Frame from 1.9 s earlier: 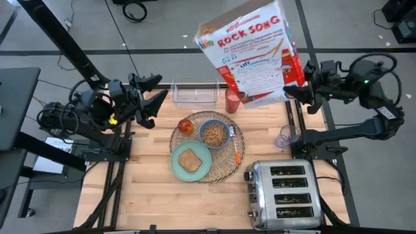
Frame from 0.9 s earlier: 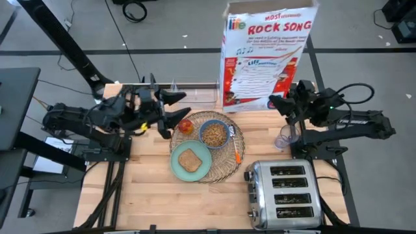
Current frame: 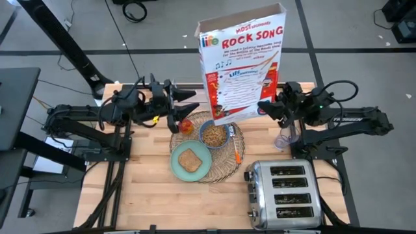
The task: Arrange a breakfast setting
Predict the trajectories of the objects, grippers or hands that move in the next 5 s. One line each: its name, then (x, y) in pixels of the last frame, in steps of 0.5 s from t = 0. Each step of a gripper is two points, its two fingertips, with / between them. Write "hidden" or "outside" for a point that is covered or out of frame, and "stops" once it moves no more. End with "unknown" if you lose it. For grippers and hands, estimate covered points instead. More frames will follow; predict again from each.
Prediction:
white and red cereal box: (241, 67) (231, 73) (227, 76) (218, 76) (212, 76) (205, 71) (177, 63) (146, 64) (144, 70) (141, 77) (139, 82)
robot's left gripper: (197, 93)/(199, 103) (201, 94)/(203, 109) (204, 103)/(203, 119) (200, 86)/(201, 101) (201, 87)/(201, 94) (201, 86)/(201, 87) (171, 70)/(172, 71) (144, 79)/(145, 79) (138, 85)/(140, 85) (141, 89)/(149, 89) (138, 103)/(148, 103)
robot's right gripper: (258, 101)/(253, 92) (248, 107)/(244, 97) (247, 104)/(243, 95) (238, 106)/(236, 97) (236, 105)/(235, 95) (238, 104)/(237, 90) (259, 93)/(258, 78) (252, 92)/(252, 80) (249, 95)/(247, 85) (249, 96)/(247, 86) (249, 101)/(246, 90)

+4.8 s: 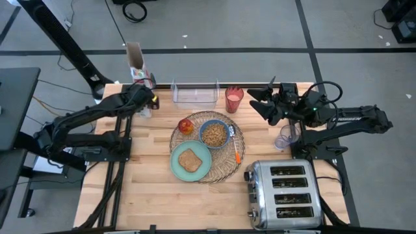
robot's left gripper: (139, 98)/(150, 98) (134, 109)/(145, 109) (133, 117)/(144, 117) (131, 128)/(142, 128) (142, 142)/(152, 143) (177, 143)/(178, 150) (180, 140)/(180, 144) (184, 133)/(184, 137) (174, 138)/(174, 142) (167, 135)/(167, 139) (163, 137)/(163, 141)
robot's right gripper: (249, 100)/(246, 90) (249, 101)/(246, 90) (249, 101)/(246, 90) (249, 99)/(247, 89) (250, 108)/(245, 95) (249, 116)/(245, 100) (266, 104)/(265, 100) (263, 121)/(262, 118) (266, 130)/(265, 127) (268, 132)/(268, 129) (266, 134)/(265, 131)

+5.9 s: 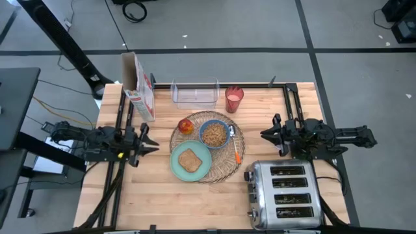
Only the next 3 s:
robot's left gripper: (160, 146)/(159, 149) (162, 137)/(162, 140) stops

